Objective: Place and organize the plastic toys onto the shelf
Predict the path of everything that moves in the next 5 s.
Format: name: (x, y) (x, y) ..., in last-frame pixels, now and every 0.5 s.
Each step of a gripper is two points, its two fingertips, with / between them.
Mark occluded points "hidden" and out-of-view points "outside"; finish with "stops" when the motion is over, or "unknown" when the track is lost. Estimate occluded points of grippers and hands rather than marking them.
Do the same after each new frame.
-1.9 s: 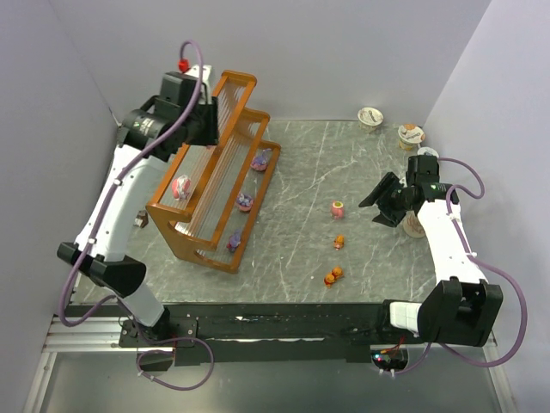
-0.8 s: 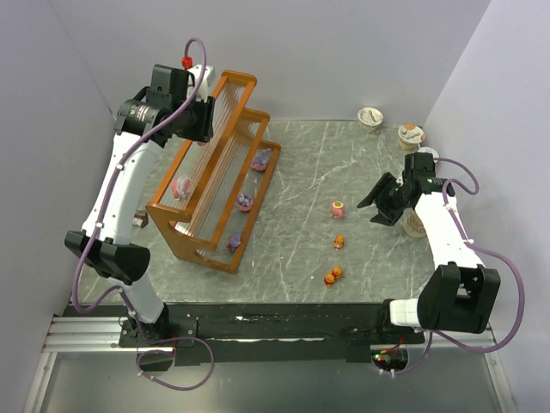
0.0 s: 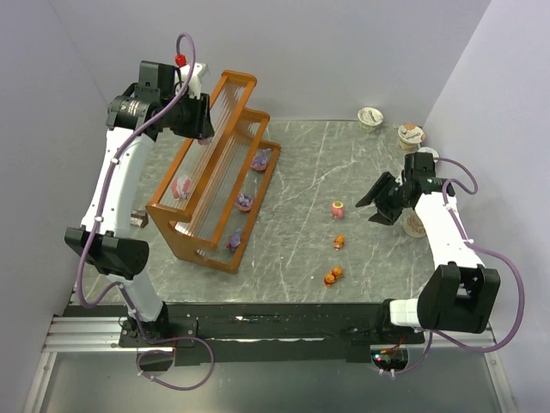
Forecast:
robot's left gripper: (201, 130)/(213, 133) (203, 132)/(215, 134) (205, 132)/(219, 136) (200, 131)/(221, 138) (205, 113)/(235, 125) (293, 121)/(323, 133) (319, 164)/(349, 164) (321, 197)/(347, 196) (324, 208)/(344, 206) (330, 208)/(340, 208) (320, 194)/(329, 196)
robot's right gripper: (358, 205)/(370, 218) (357, 204)/(369, 216) (357, 204)/(370, 216) (357, 204)/(370, 216) (357, 203)/(370, 216) (362, 207)/(375, 220) (387, 190)/(400, 205) (401, 191)/(414, 208) (397, 200)/(410, 217) (394, 201)/(408, 217) (393, 202)/(406, 218)

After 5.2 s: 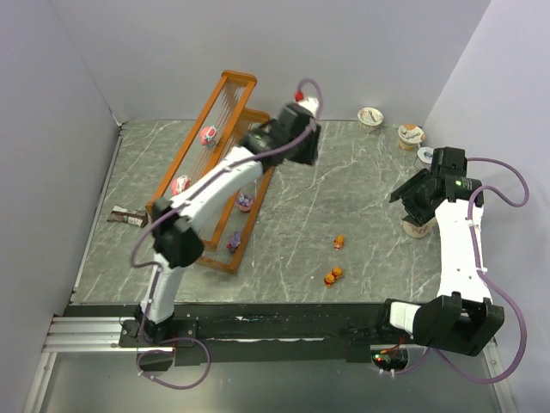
pink toy with yellow hat: hidden (278, 123) (225, 105) (221, 110) (219, 112) (218, 112) (218, 114) (217, 117) (217, 117) (217, 115) (222, 111)
robot's left gripper: (306, 155)/(317, 158) (273, 113)/(284, 117) (217, 96)/(228, 98) (217, 105)/(227, 107) (213, 104)/(222, 106) (215, 106)/(223, 108) (213, 109)/(222, 111) stops
robot's right gripper: (393, 202)/(405, 217) (390, 200)/(402, 216) (379, 191)/(390, 205) (366, 191)/(378, 204) (344, 186)/(358, 197) (335, 182)/(349, 192) stops

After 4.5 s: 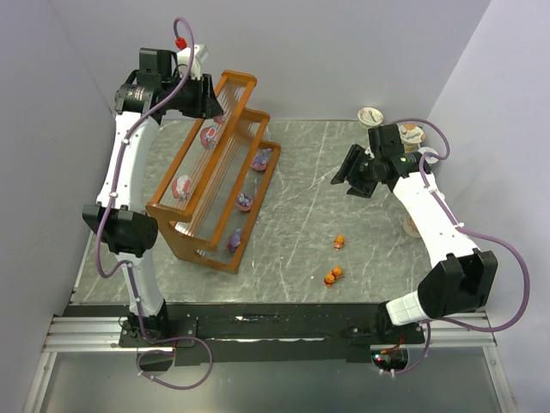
pink toy with yellow hat: (217, 115) (222, 111) (224, 108) (224, 108) (223, 108) (222, 108) (221, 107) (222, 105) stops
robot's left gripper: (212, 110)/(223, 112) (210, 110)/(224, 113) (209, 109)/(226, 113) (203, 103)/(225, 106) (204, 96)/(220, 94) (203, 95)/(210, 93) (206, 99)/(211, 98) (210, 100)/(213, 99) (212, 101)/(215, 100) stops
robot's right gripper: (332, 182)/(347, 191) (332, 182)/(347, 191) (332, 182)/(347, 191) (293, 138)/(304, 141) (253, 116)/(253, 116) (228, 126)/(228, 126) (218, 125)/(218, 125) (221, 120)/(221, 120) (223, 116)/(223, 116) (228, 113)/(228, 113) (232, 113)/(232, 113)

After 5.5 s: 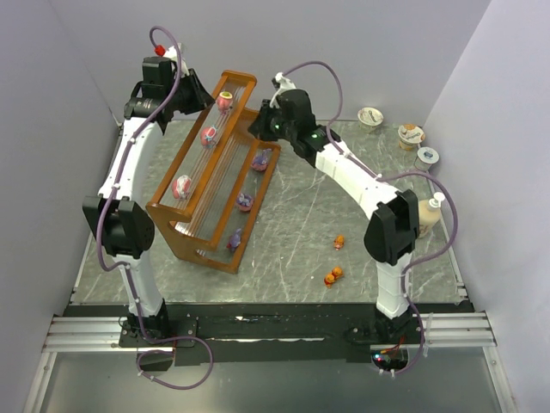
orange bear toy: (339, 242) (339, 242) (339, 242) (339, 242) (339, 242) (334, 239) (321, 236) (306, 234) (291, 232) hidden hidden
robot's left gripper: (208, 102)/(214, 100) (168, 93)/(193, 84) (172, 112)/(199, 101) (174, 113)/(200, 102) (175, 111)/(201, 100) (177, 104)/(203, 93) (179, 104)/(205, 93) stops
robot's right gripper: (249, 128)/(250, 128) (301, 181)/(323, 186) (330, 241)/(354, 248) (328, 240)/(344, 245) (330, 239)/(346, 244) (333, 238)/(339, 240) (300, 227)/(306, 227) (285, 229)/(291, 227) (282, 233)/(295, 227) (285, 231)/(291, 227) (273, 217)/(280, 214)

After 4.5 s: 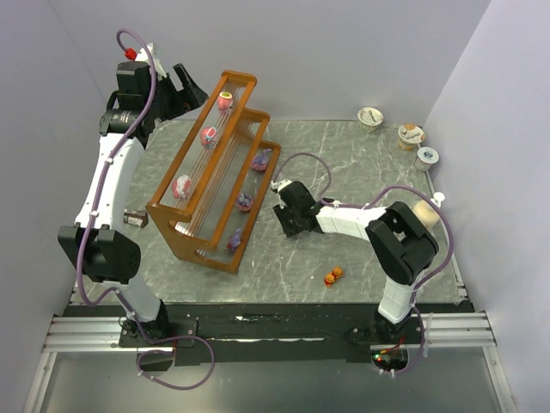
robot's left gripper: (182, 107)/(207, 96) (182, 107)/(207, 96) (180, 106)/(206, 95) (180, 110)/(206, 100) (180, 112)/(205, 102) (180, 114)/(205, 104) (180, 115)/(205, 105) (180, 117)/(206, 107) stops
robot's right gripper: (285, 231)/(291, 227) (271, 214)/(278, 211) (235, 199)/(242, 195) (212, 213)/(219, 208) (209, 217)/(216, 211) (209, 216)/(216, 211) (208, 215)/(215, 210) (203, 222)/(210, 216) (203, 221)/(210, 215) (199, 224)/(206, 218) (197, 224)/(205, 218)

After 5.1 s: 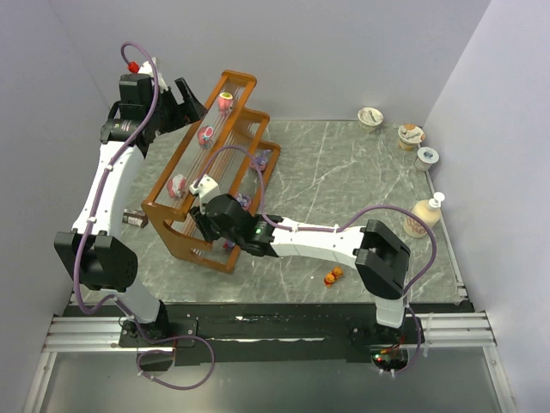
robot's right gripper: (197, 225)/(205, 218) (195, 226)/(207, 217) (195, 228)/(214, 214) (215, 232)/(234, 217) (283, 230)/(305, 226) (332, 275)/(350, 277) (322, 278)/(337, 278) (320, 280)/(334, 278) (318, 277)/(335, 274) (317, 278)/(331, 275) (321, 279)/(331, 278)

